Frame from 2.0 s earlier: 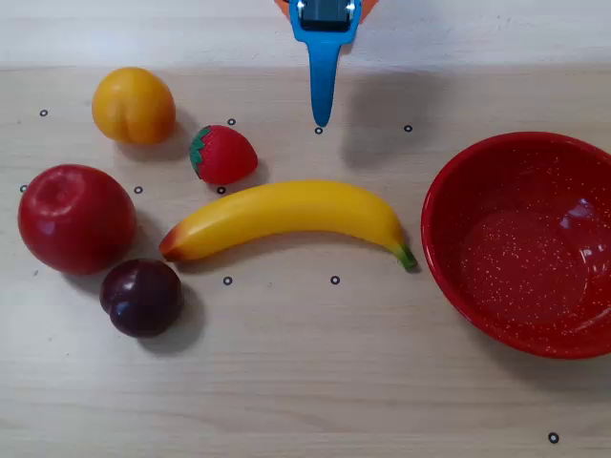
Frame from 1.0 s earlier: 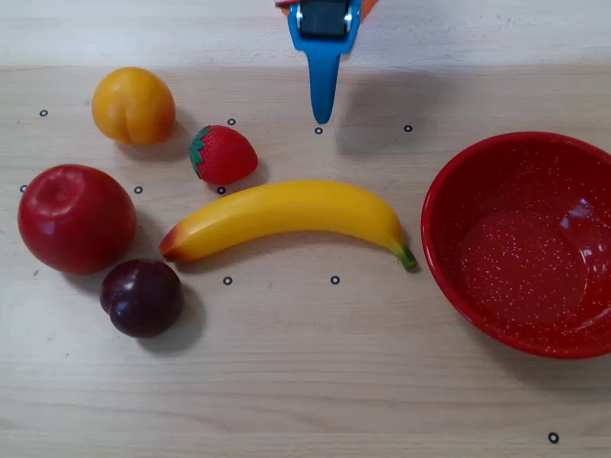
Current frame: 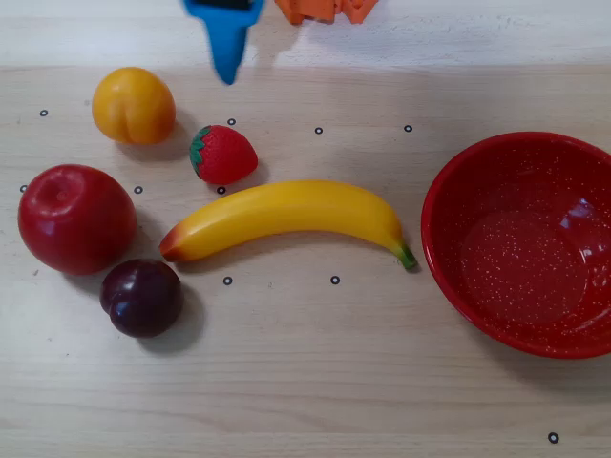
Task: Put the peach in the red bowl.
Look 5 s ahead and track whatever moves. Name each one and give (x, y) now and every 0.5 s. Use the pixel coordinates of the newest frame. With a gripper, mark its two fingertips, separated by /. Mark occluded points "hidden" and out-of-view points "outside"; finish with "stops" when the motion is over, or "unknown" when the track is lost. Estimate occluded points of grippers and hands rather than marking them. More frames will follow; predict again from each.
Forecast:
blue gripper: (228, 82)/(232, 69) (142, 88)/(167, 27) (97, 95)/(128, 20) (102, 118)/(124, 44) (120, 146)/(132, 66) (133, 164)/(137, 78) (141, 171)/(142, 85) (133, 171)/(138, 83) (119, 174)/(132, 82) stops

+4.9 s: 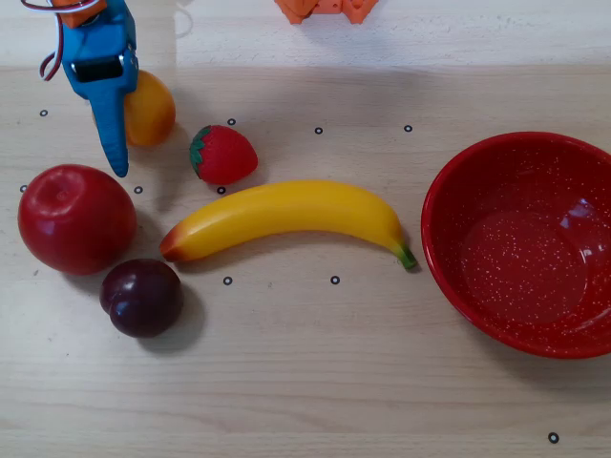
yellow-orange peach: (134, 108) (134, 108) (134, 108) (134, 98) (134, 86) (120, 59) (275, 56) (464, 69) (531, 139) (511, 223) (530, 278)
blue gripper: (122, 175)/(133, 84) (128, 173)/(135, 87) (133, 172)/(137, 91) (133, 158)/(137, 80) (132, 140)/(137, 66) (110, 114)/(122, 44) (268, 102)/(271, 34) (486, 110)/(436, 47) (584, 176)/(491, 111) (578, 257)/(480, 184) (574, 188)/(537, 165)

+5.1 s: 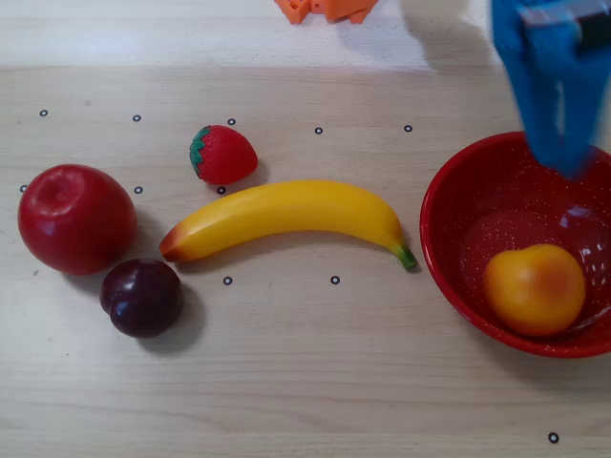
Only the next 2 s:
blue gripper: (573, 175)/(548, 161) (382, 128)/(377, 114) (327, 118)/(327, 106) (329, 128)/(329, 115) (329, 124)/(329, 112)

